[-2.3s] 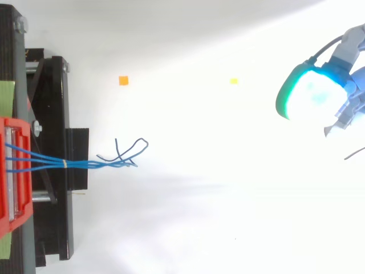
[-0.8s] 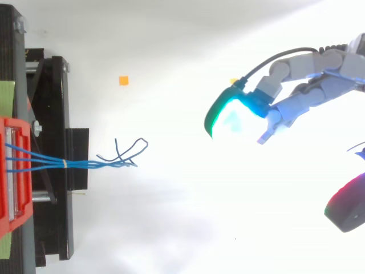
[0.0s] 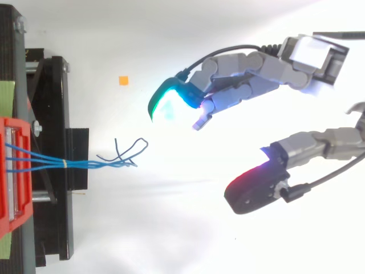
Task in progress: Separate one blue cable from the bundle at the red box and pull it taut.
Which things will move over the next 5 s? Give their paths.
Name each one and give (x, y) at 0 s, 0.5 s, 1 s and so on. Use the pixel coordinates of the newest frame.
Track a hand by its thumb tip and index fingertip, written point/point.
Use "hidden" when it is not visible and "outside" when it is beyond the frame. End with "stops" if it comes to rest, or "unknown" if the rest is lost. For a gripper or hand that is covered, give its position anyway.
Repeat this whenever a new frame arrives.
blue cable: (80, 162) (80, 162) (80, 162) (80, 162) (80, 162) (80, 163) (80, 167) (83, 173) (85, 179) (89, 179) (94, 176)
blue cable: (72, 163) (72, 163) (72, 163) (72, 163) (72, 163) (72, 165) (72, 168) (74, 174) (77, 180) (80, 180) (85, 178)
blue cable: (72, 166) (72, 166) (72, 166) (72, 166) (72, 166) (72, 167) (72, 171) (74, 177) (76, 183) (80, 182) (86, 181)
robot hand with glowing fingertips: (221, 187)/(163, 127) (179, 180)/(136, 126) (151, 182)/(112, 135) (126, 186)/(89, 147) (105, 190)/(70, 158) (103, 196)/(65, 167) (101, 205)/(64, 180) (100, 207)/(68, 188) (98, 209)/(72, 195) (99, 204)/(78, 197) (104, 208)/(86, 197)

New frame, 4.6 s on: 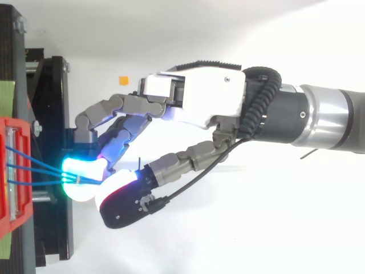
blue cable: (90, 179) (95, 176) (97, 176) (99, 177) (98, 177) (97, 180) (96, 183) (96, 185) (94, 187) (98, 187) (96, 185)
blue cable: (81, 180) (86, 178) (89, 178) (90, 178) (89, 177) (89, 181) (88, 184) (88, 186) (86, 188) stops
blue cable: (81, 182) (87, 180) (89, 181) (90, 182) (90, 184) (90, 187) (89, 190) (89, 194) (87, 197) (89, 199) (88, 202)
robot hand with glowing fingertips: (99, 203)/(79, 197) (106, 210)/(88, 197) (101, 208)/(92, 199) (102, 208)/(94, 200) (98, 203)/(94, 199) (105, 217)/(94, 201) (104, 218)/(94, 203) (98, 213)/(94, 206) (104, 225)/(95, 207) (105, 223)/(97, 208) (108, 230)/(98, 209)

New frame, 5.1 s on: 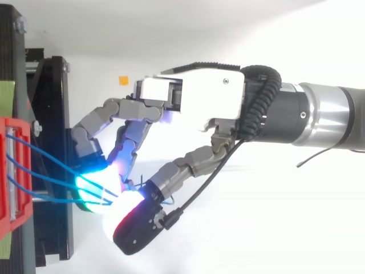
blue cable: (95, 184) (96, 184) (98, 183) (99, 183) (98, 184) (97, 185) (97, 184) (98, 183) (99, 182) (101, 168) (102, 159)
blue cable: (86, 191) (84, 191) (86, 191) (86, 192) (83, 197) (80, 210) (79, 217) stops
blue cable: (87, 202) (84, 208) (88, 212) (88, 211) (85, 218) (81, 224) (79, 225) stops
robot hand with glowing fingertips: (108, 231)/(99, 209) (119, 241)/(101, 209) (123, 240)/(102, 206) (102, 217)/(101, 206) (106, 227)/(100, 208) (115, 238)/(99, 209) (115, 235)/(99, 208) (107, 221)/(99, 207) (99, 208)/(99, 205) (100, 187)/(102, 194) (102, 173)/(105, 187)

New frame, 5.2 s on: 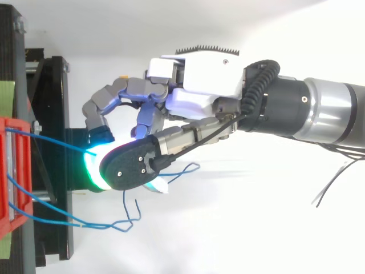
blue cable: (103, 157) (105, 158) (107, 160) (106, 158) (106, 153) (106, 152) (106, 153) (107, 152) (108, 150) (108, 151) (108, 156)
robot hand with glowing fingertips: (103, 170)/(106, 186) (103, 170)/(107, 186) (104, 170)/(108, 186) (104, 168)/(107, 184) (103, 162)/(106, 178) (105, 161)/(106, 175) (106, 161)/(105, 174) (108, 159)/(108, 173) (113, 156)/(112, 171) (115, 157)/(115, 172) (115, 163)/(114, 177)

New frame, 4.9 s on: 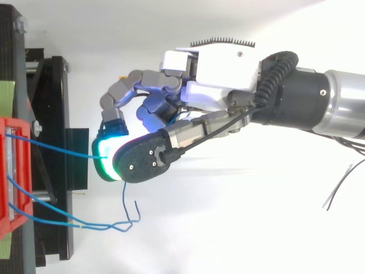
robot's hand: (172, 138) (170, 141) (166, 144) stops

